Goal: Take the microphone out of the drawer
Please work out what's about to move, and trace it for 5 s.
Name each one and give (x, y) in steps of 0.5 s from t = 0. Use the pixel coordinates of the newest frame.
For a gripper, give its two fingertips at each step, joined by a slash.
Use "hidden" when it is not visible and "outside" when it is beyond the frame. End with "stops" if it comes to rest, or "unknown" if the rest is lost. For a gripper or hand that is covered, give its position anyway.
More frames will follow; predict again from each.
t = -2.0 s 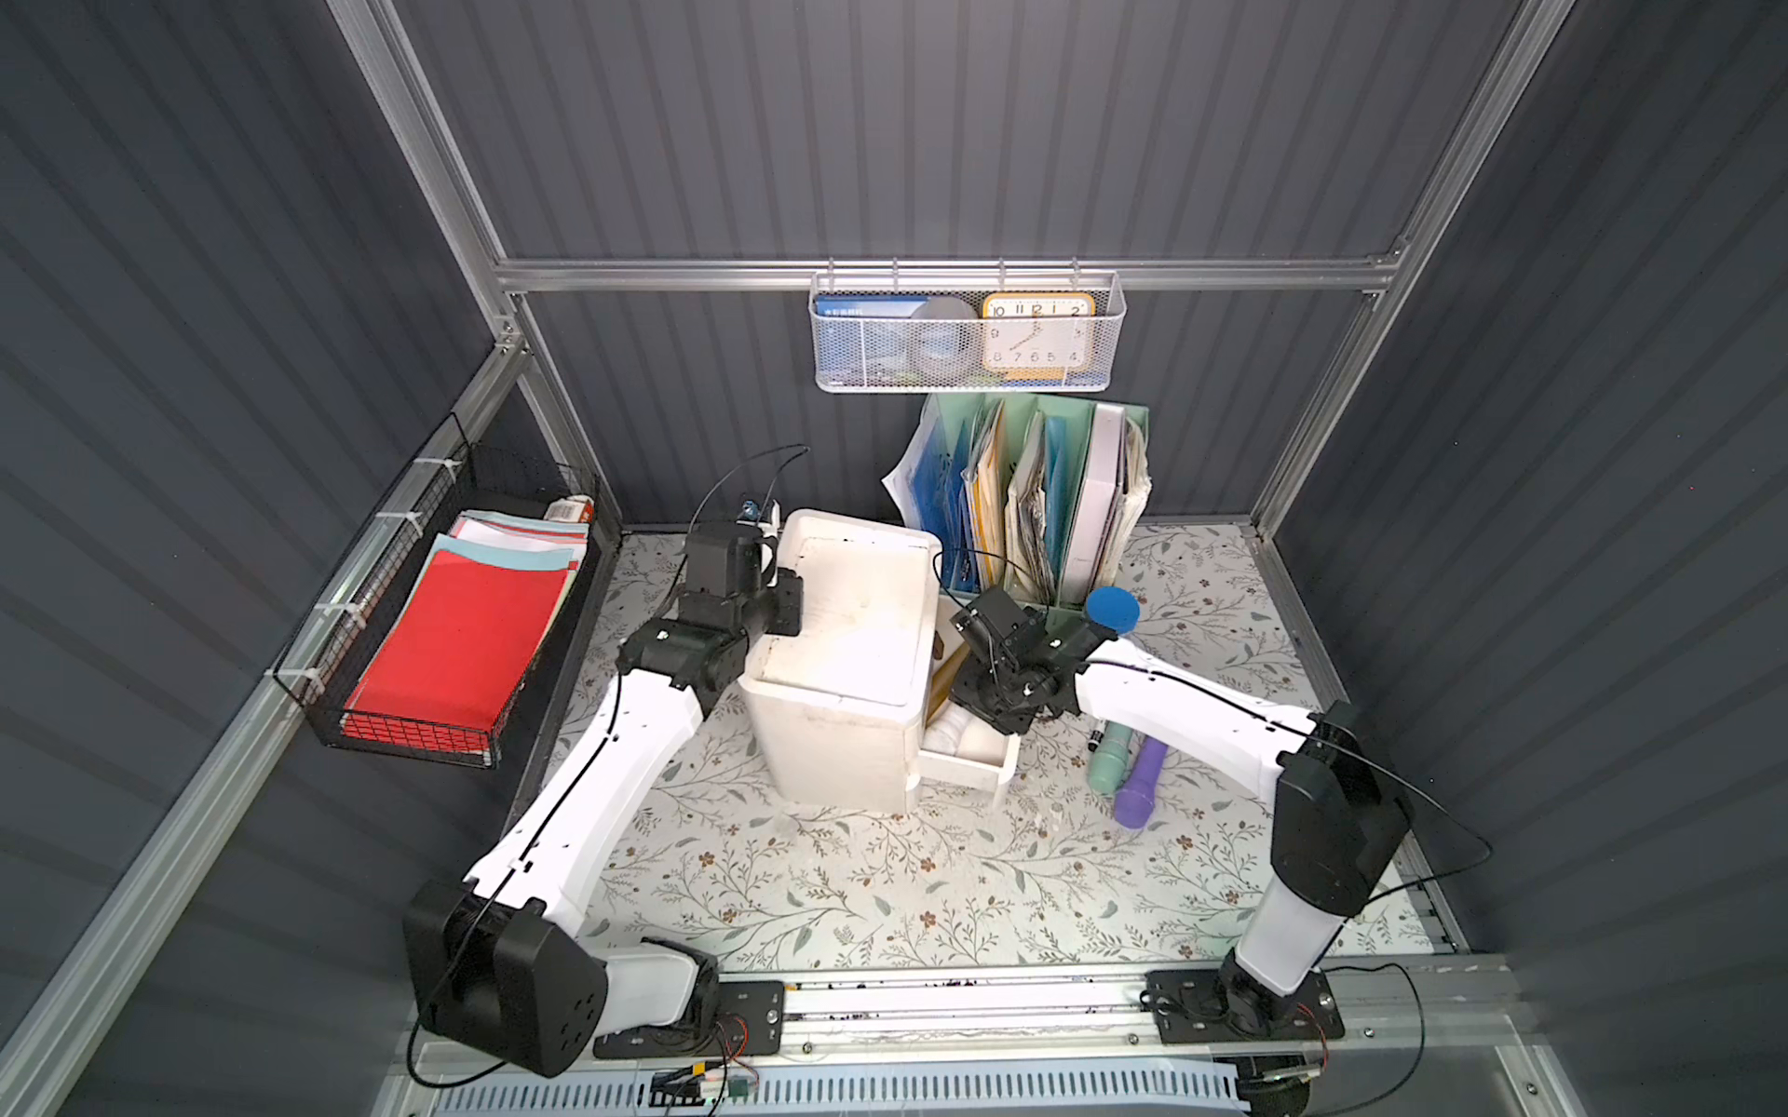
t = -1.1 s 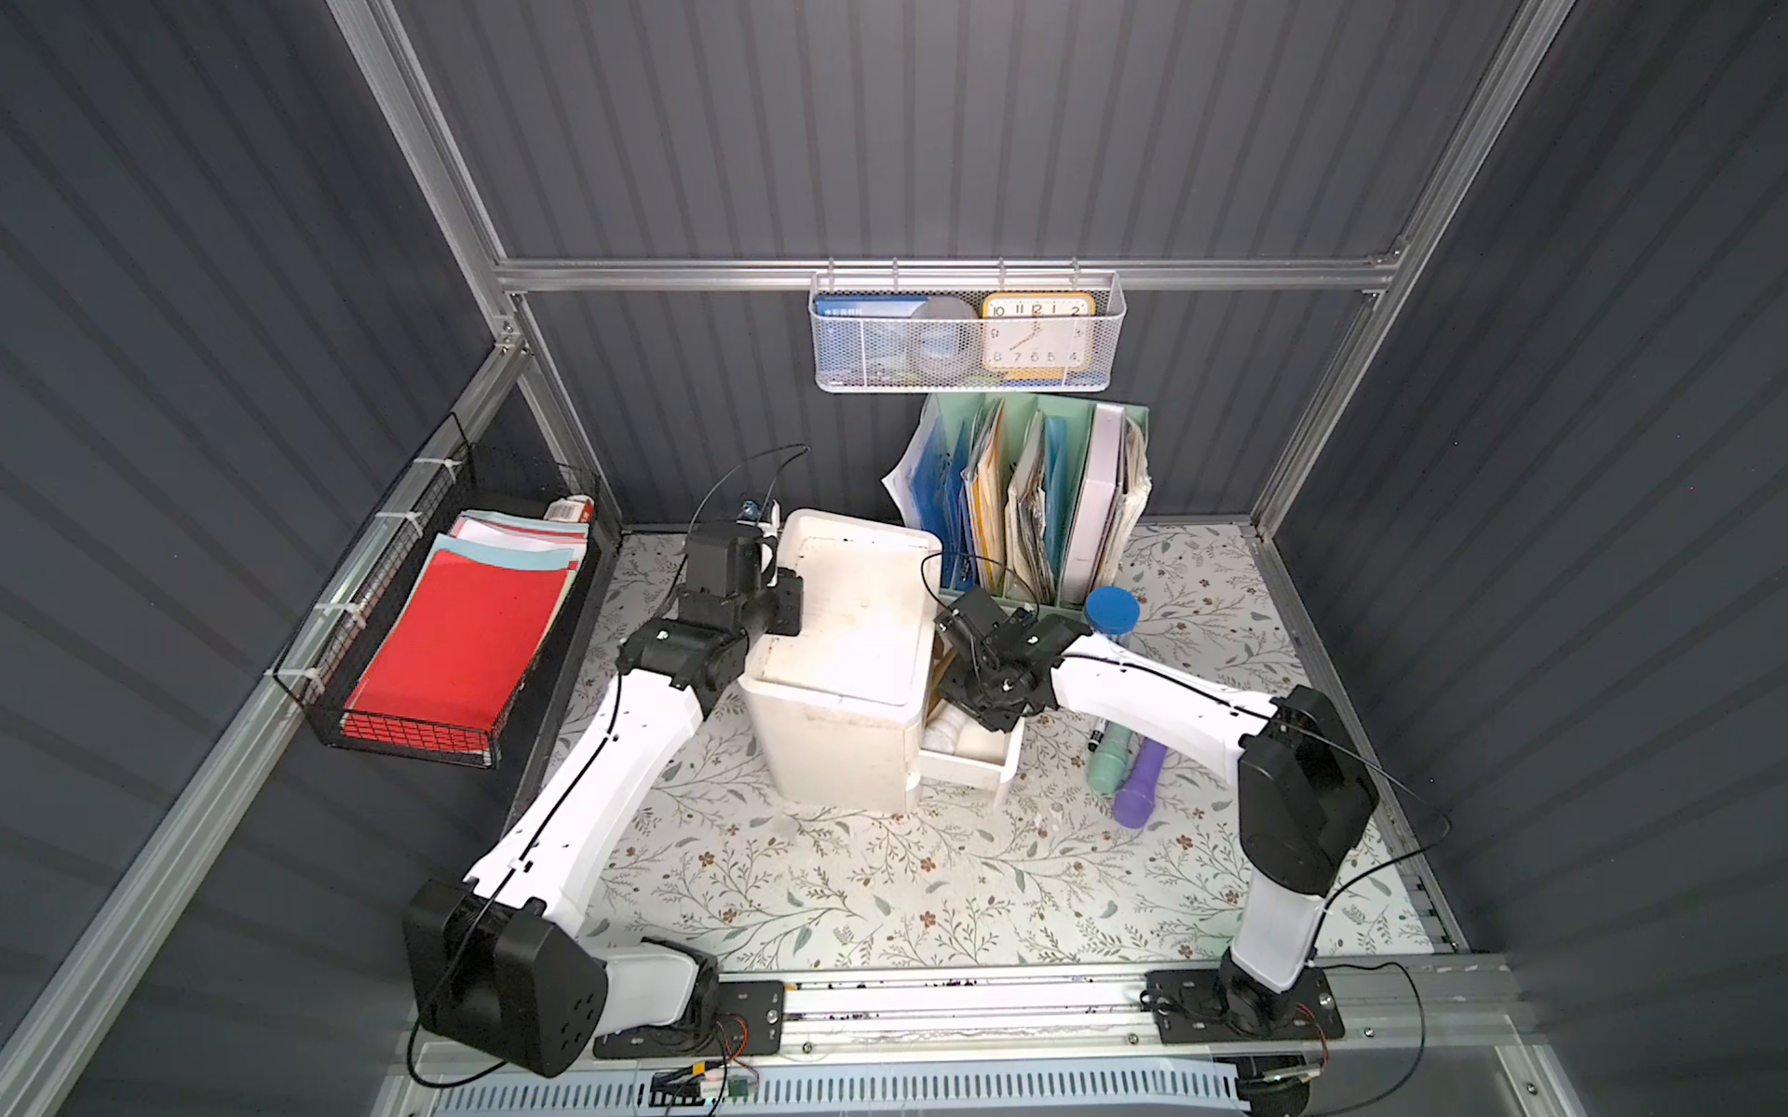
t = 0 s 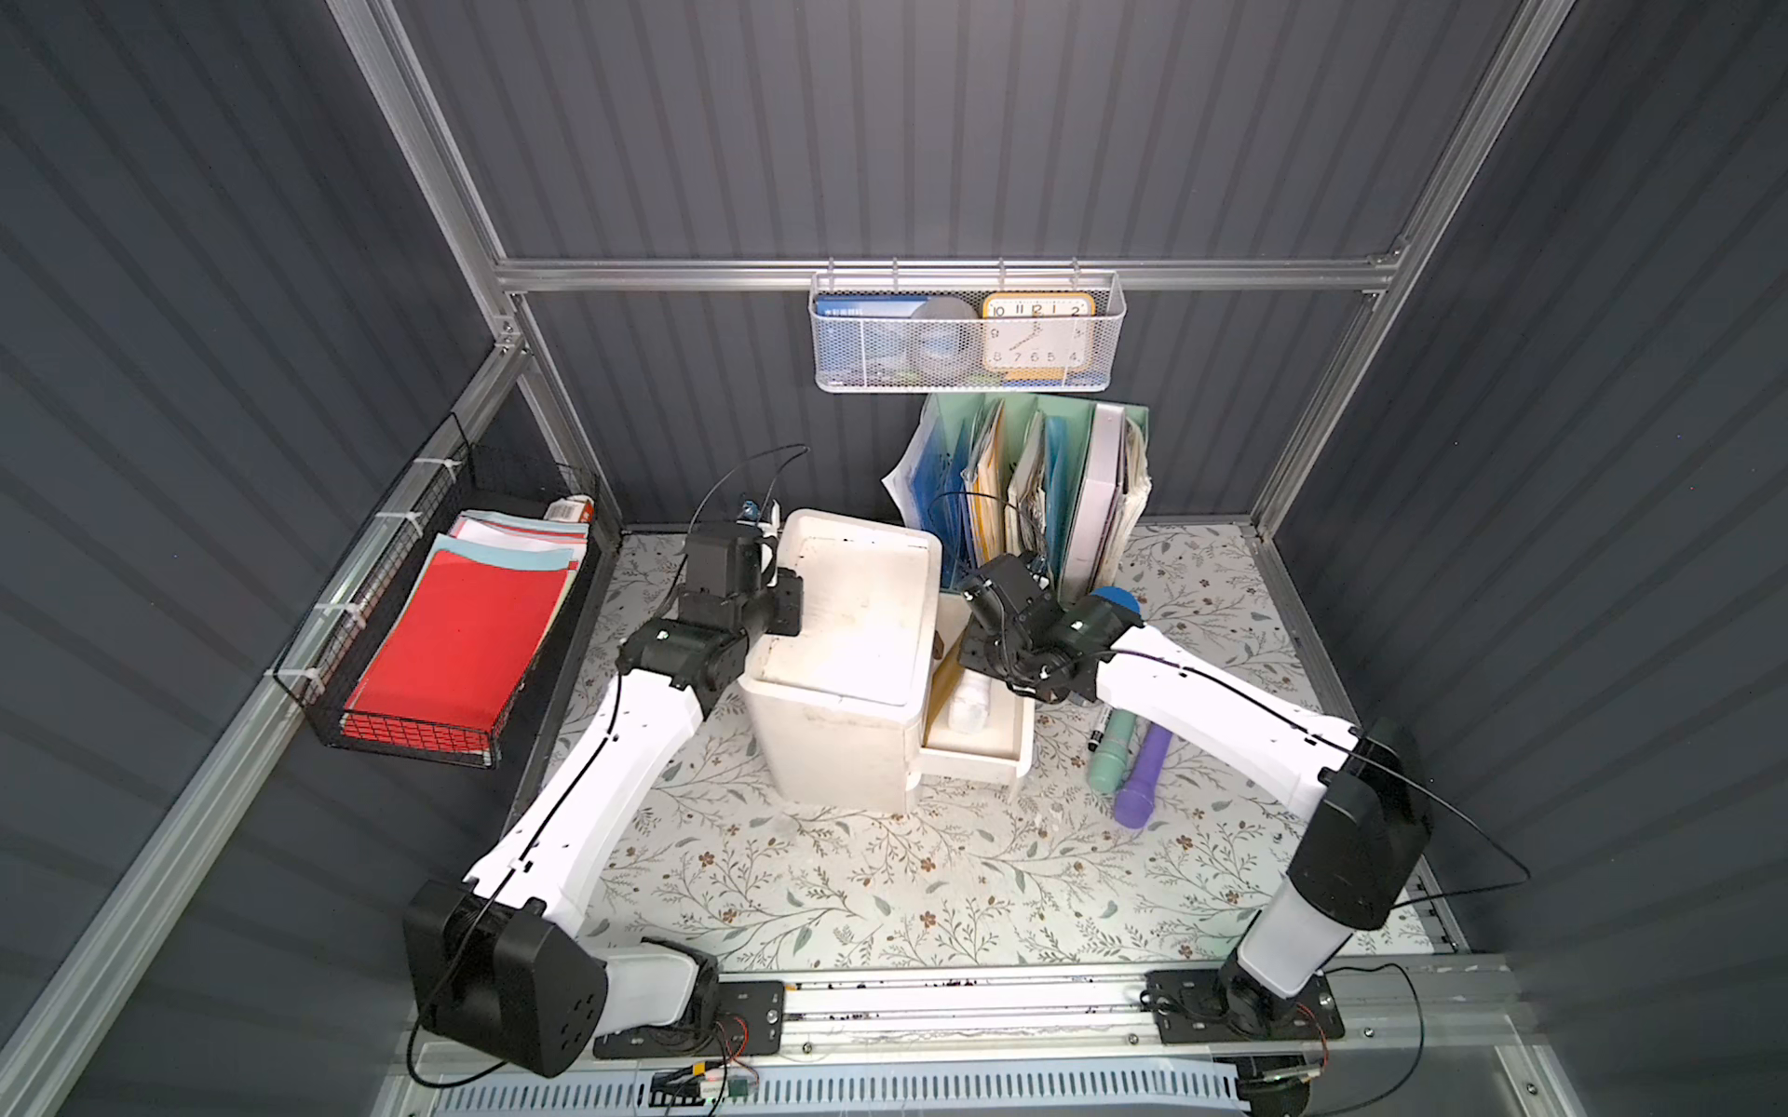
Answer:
white microphone: (989, 656) (1070, 622) (1198, 628) (1246, 720) (1196, 757) (1185, 770) stops
right gripper: (972, 653)/(1003, 665) (1046, 627)/(1079, 641) (1171, 641)/(1204, 655) (1221, 721)/(1252, 737) (1179, 746)/(1210, 762) (1172, 750)/(1203, 767) (1167, 751)/(1201, 770) (1177, 720)/(1205, 744) (1157, 652)/(1182, 681) (1035, 616)/(1058, 646) (963, 648)/(990, 676)

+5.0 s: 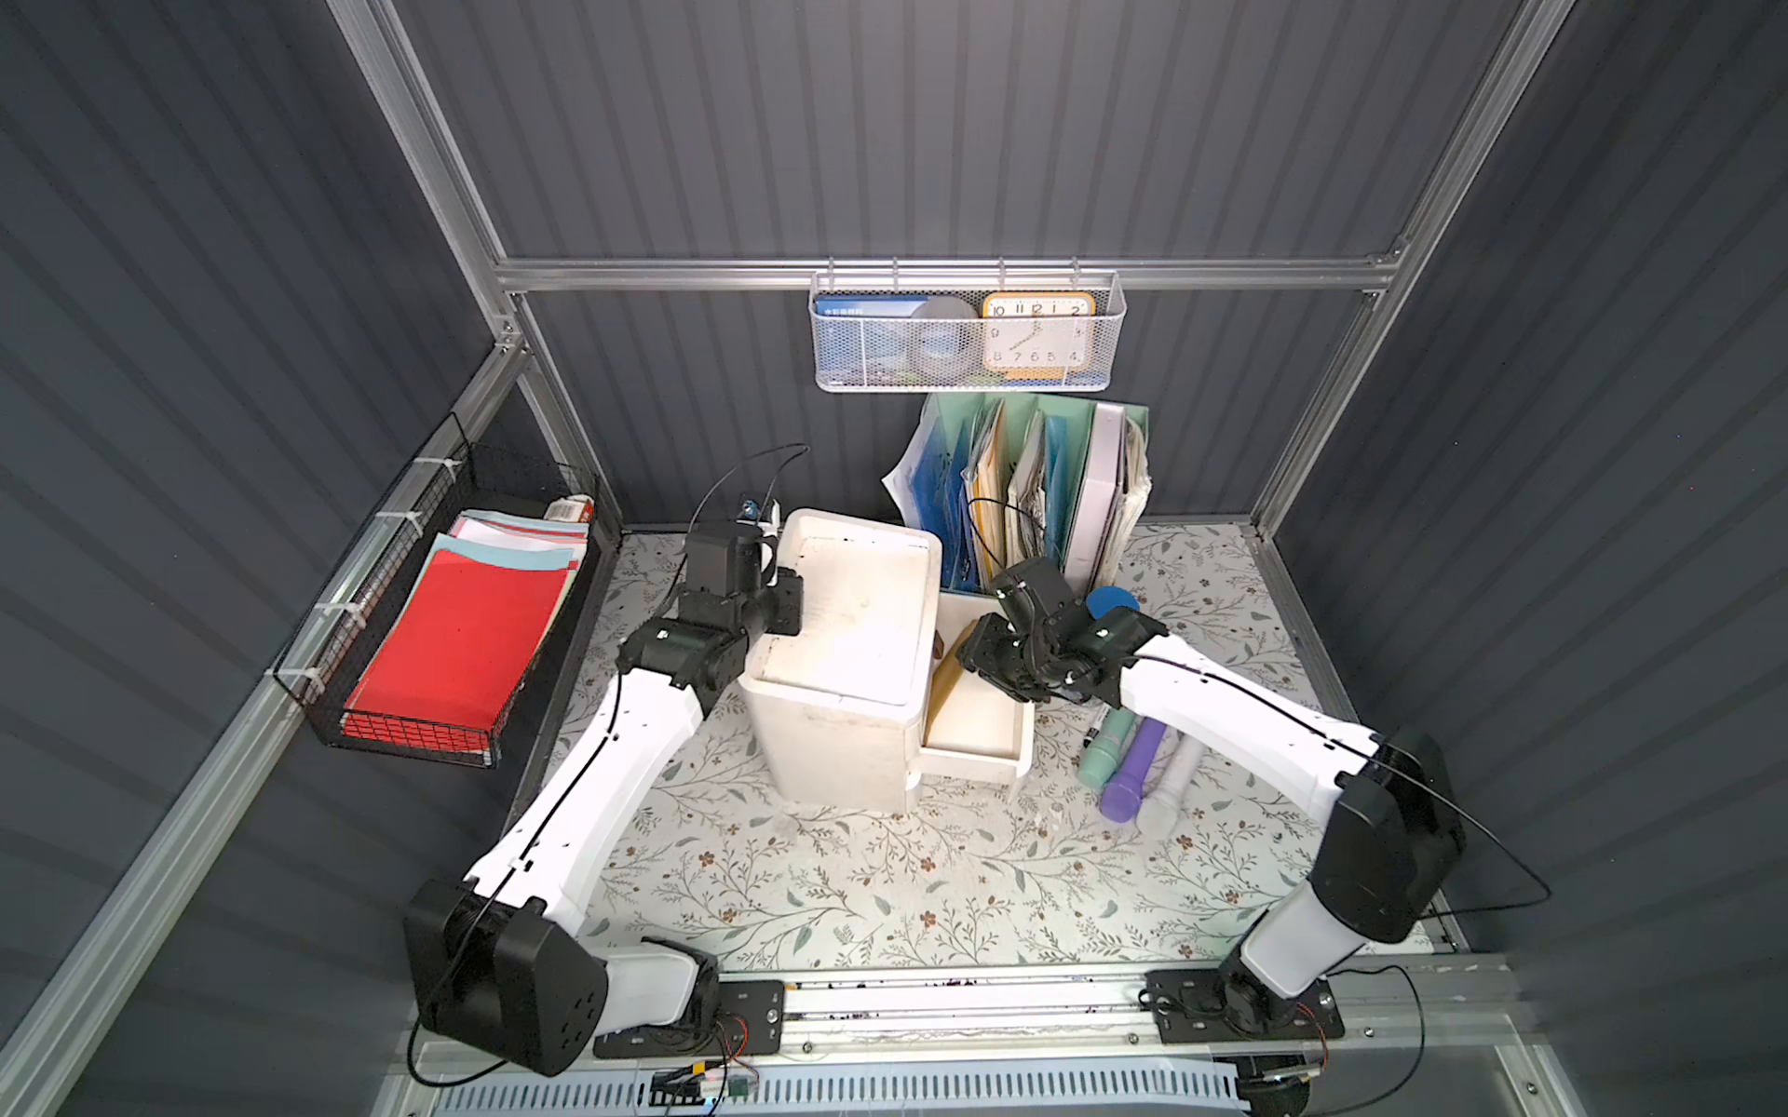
gold microphone: (950, 676) (950, 676) (947, 681) (947, 681) (954, 681) (991, 672) (1058, 654) (1126, 637) (1220, 725) (1230, 796) (1218, 810)
right gripper: (958, 651)/(986, 679) (939, 656)/(969, 684) (936, 662)/(967, 684) (938, 662)/(967, 681) (947, 655)/(974, 671) (983, 643)/(1012, 657) (1046, 637)/(1076, 651) (1109, 631)/(1140, 645) (1207, 706)/(1240, 722) (1228, 756)/(1259, 773) (1216, 765)/(1247, 782)

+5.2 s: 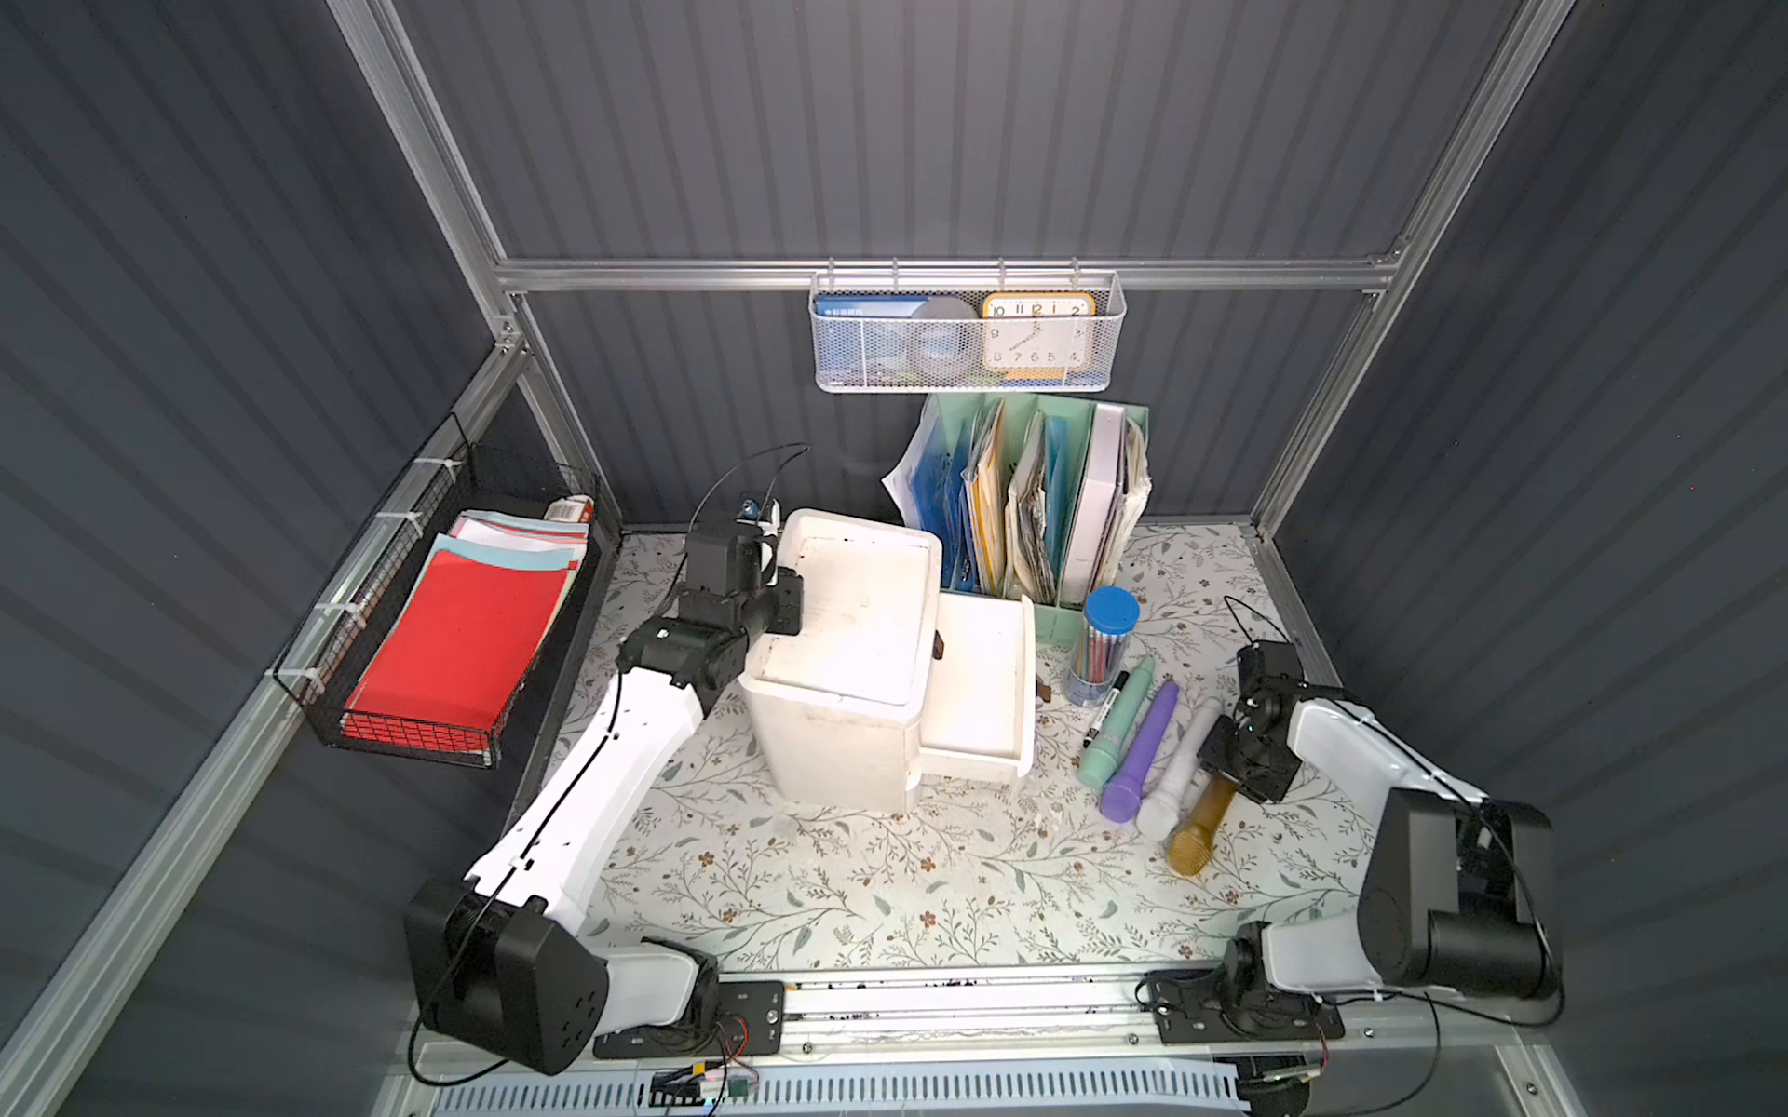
clear pencil tube with blue lid: (1101, 645) (1101, 645) (1101, 645) (1101, 645) (1100, 645) (1092, 646) (1084, 648) hidden (1045, 659) stops
white plastic drawer: (978, 687) (978, 687) (978, 687) (978, 687) (978, 687) (978, 687) (963, 687) (933, 686) (913, 684) (909, 684) (888, 684)
right gripper: (1210, 765)/(1240, 782) (1201, 757)/(1236, 777) (1200, 747)/(1241, 774) (1192, 719)/(1227, 747) (1142, 681)/(1166, 710) (1064, 672)/(1081, 694) (1025, 657)/(1035, 676) (1000, 653)/(1008, 673) (991, 653)/(1000, 673) (979, 654)/(987, 673) (956, 655)/(964, 675)

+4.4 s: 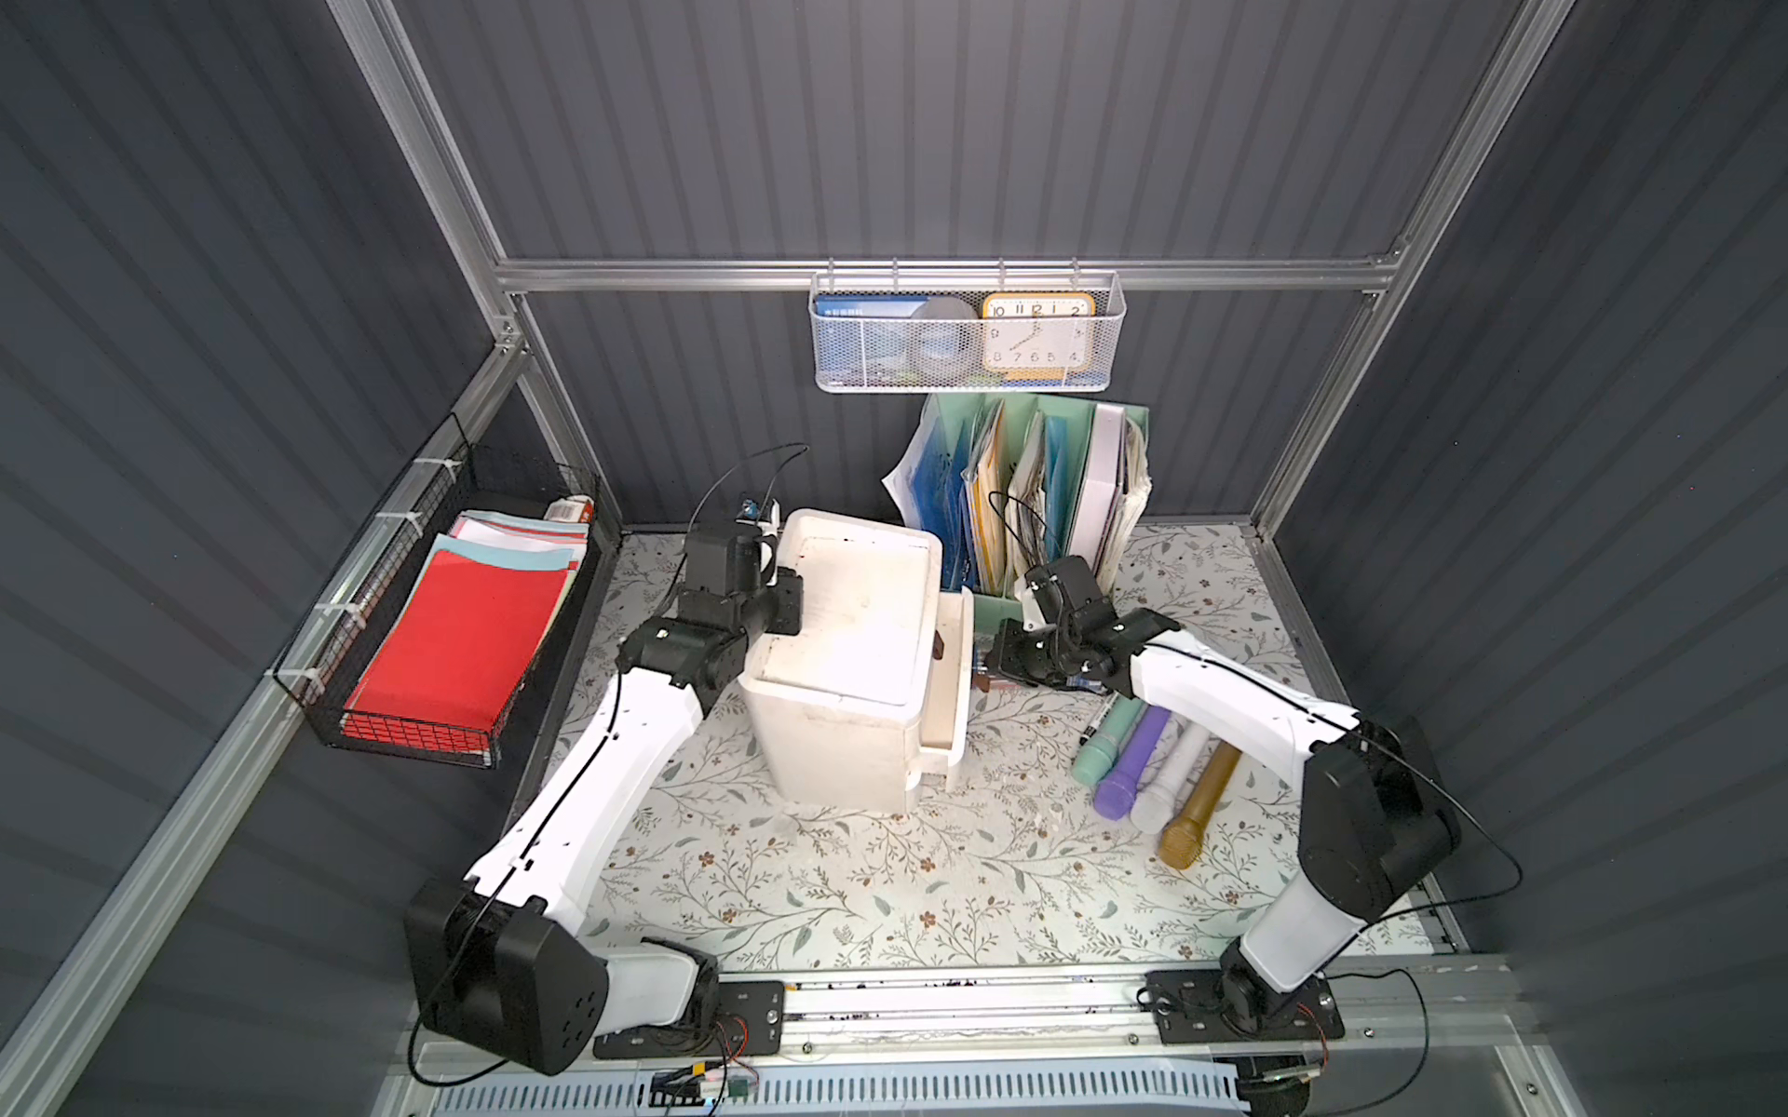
clear pencil tube with blue lid: (1045, 665) (1040, 665) (1036, 665) (1034, 665) (1034, 665) (1034, 659) (1034, 659) (1034, 665) (1034, 665) (1044, 665) (1086, 665)
white plastic drawer: (913, 684) (892, 684) (875, 684) stops
white plastic drawer: hidden hidden (875, 712) (875, 712) (875, 712) (875, 712) (875, 712) (875, 712) (884, 712) (914, 714) (958, 717)
right gripper: (983, 653)/(992, 673) (960, 655)/(968, 675) (944, 661)/(953, 681) (956, 686)/(971, 705) (949, 694)/(966, 717) (939, 687)/(953, 715) (933, 690)/(942, 715) (933, 698)/(939, 709) (945, 700)/(951, 711) (977, 701)/(983, 712) (1029, 703)/(1034, 717)

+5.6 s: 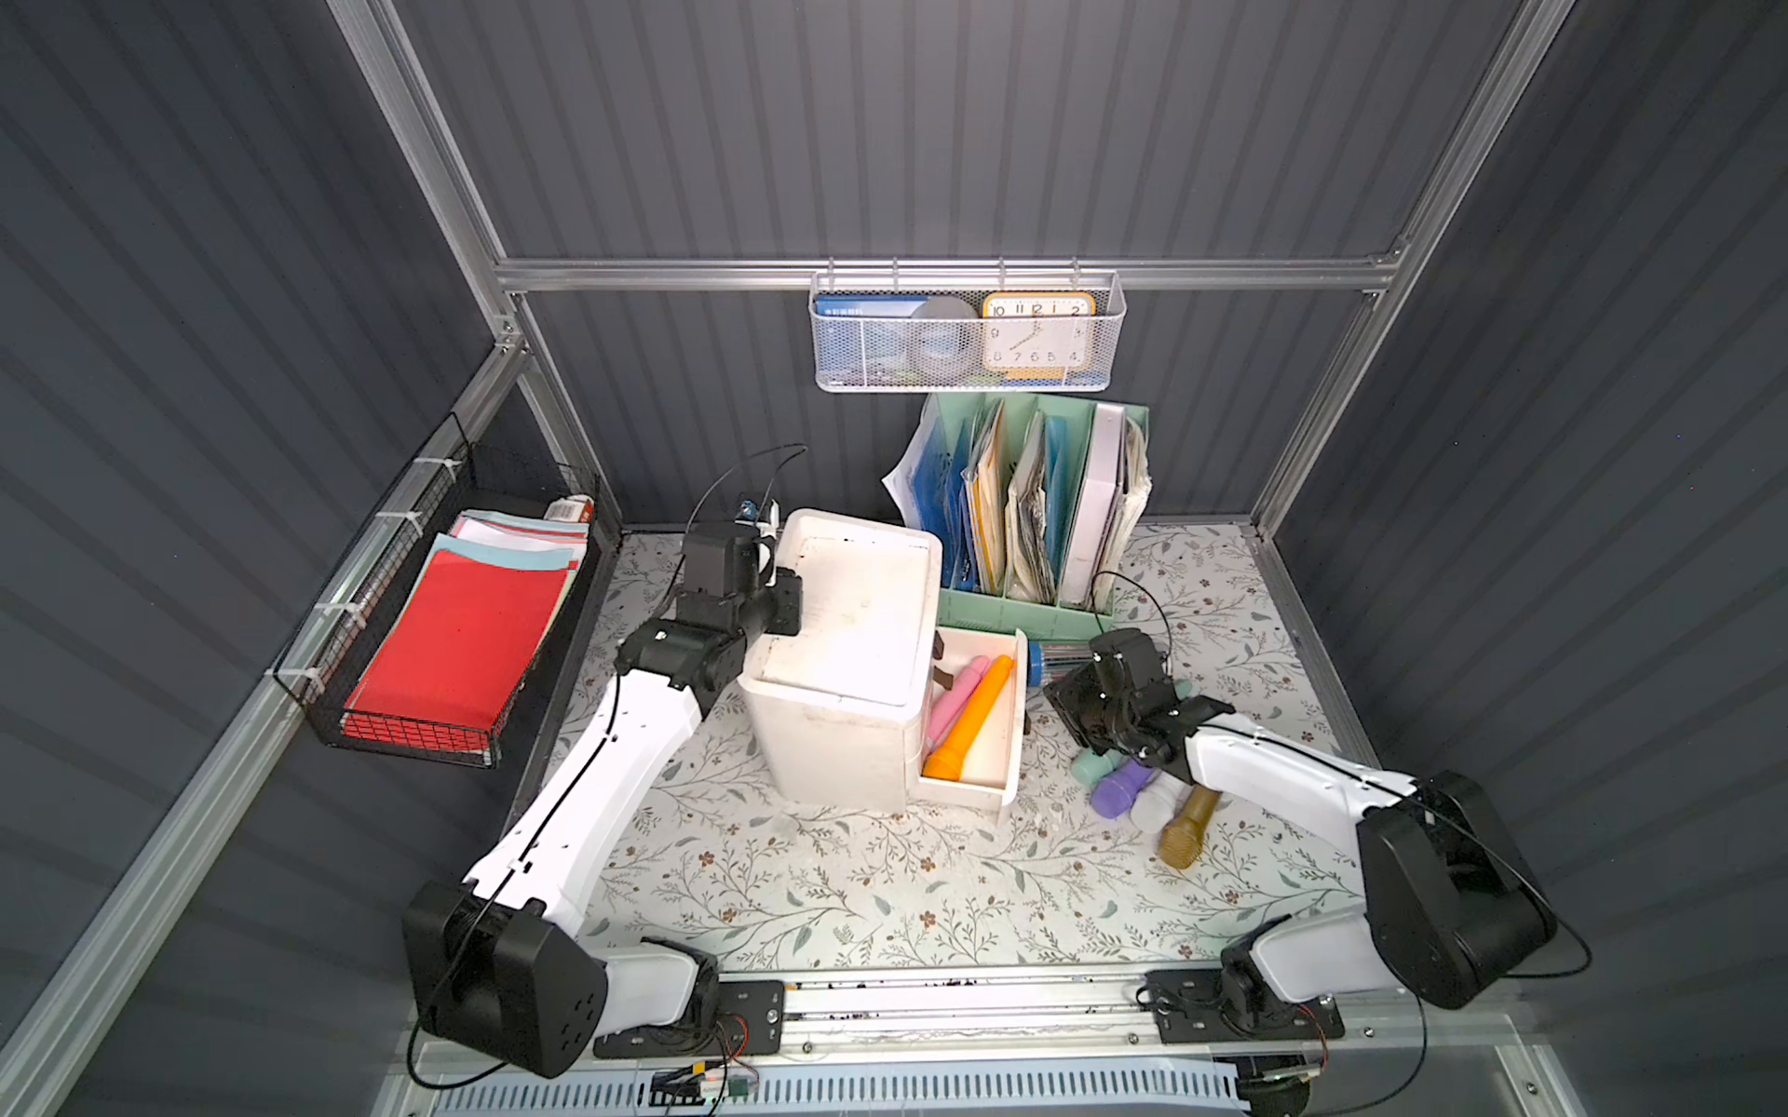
orange microphone: (969, 718) (969, 718) (969, 718) (969, 718) (969, 720) (973, 714) (995, 697) (1067, 689) (1081, 707) (1080, 727) (1076, 732)
right gripper: (1045, 687)/(1064, 718) (999, 665)/(1025, 696) (970, 672)/(1000, 701) (953, 698)/(986, 724) (948, 713)/(983, 733) (956, 707)/(985, 724) (977, 690)/(1008, 707) (1043, 692)/(1074, 709) (1059, 704)/(1088, 722) (1060, 716)/(1088, 736) (1056, 718)/(1084, 740)

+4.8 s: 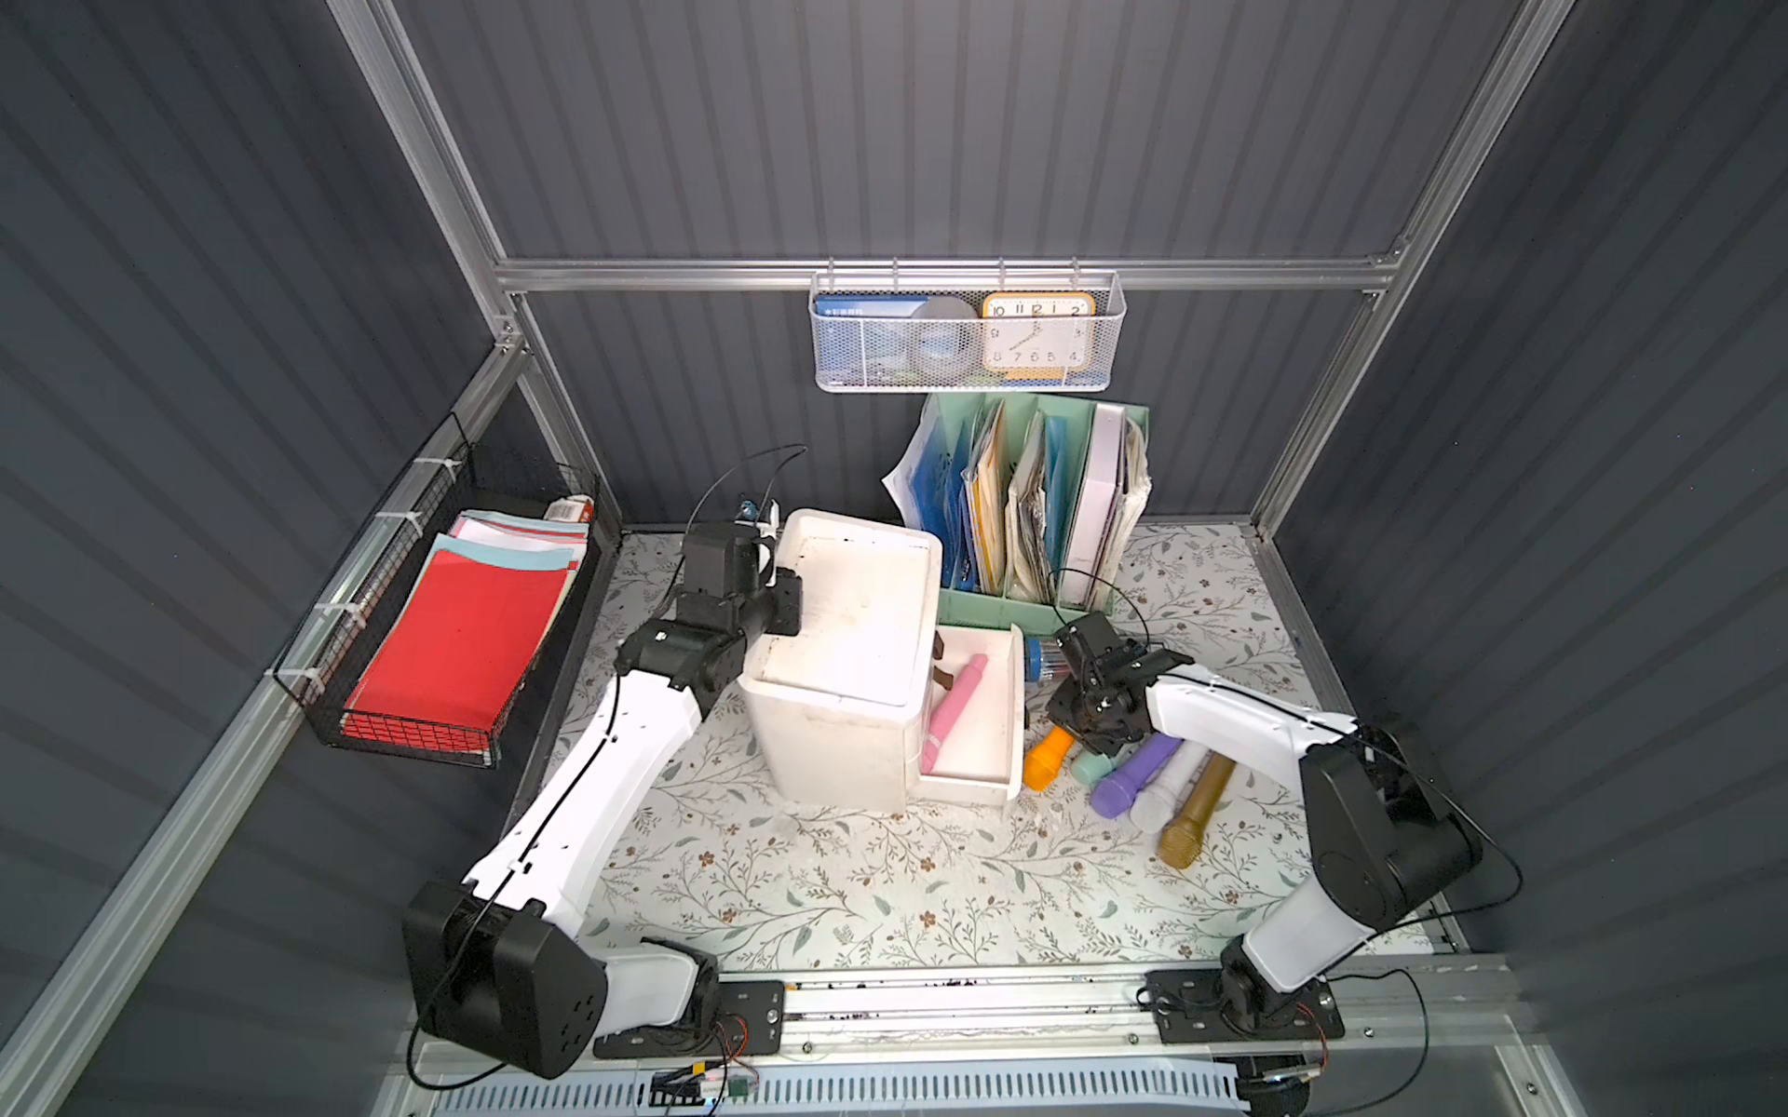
white microphone: (1173, 771) (1173, 771) (1182, 779) (1185, 782) (1197, 789) stops
gold microphone: (1201, 804) (1201, 804) (1210, 813) (1212, 815) (1242, 831) (1270, 846) (1298, 857) hidden hidden hidden (1307, 868)
orange microphone: (1076, 732) (1076, 732) (1073, 748) (1073, 748) (1092, 764) (1102, 775) stops
purple microphone: (1145, 762) (1145, 762) (1154, 771) (1154, 771) (1164, 783) stops
right gripper: (1056, 718)/(1084, 740) (1056, 718)/(1084, 740) (1059, 729)/(1087, 754) (1059, 729)/(1090, 757) (1073, 720)/(1112, 753) (1085, 712)/(1128, 748) (1056, 697)/(1093, 730) (996, 691)/(1028, 719) (951, 700)/(982, 725) (938, 704)/(968, 729) (936, 708)/(964, 731)

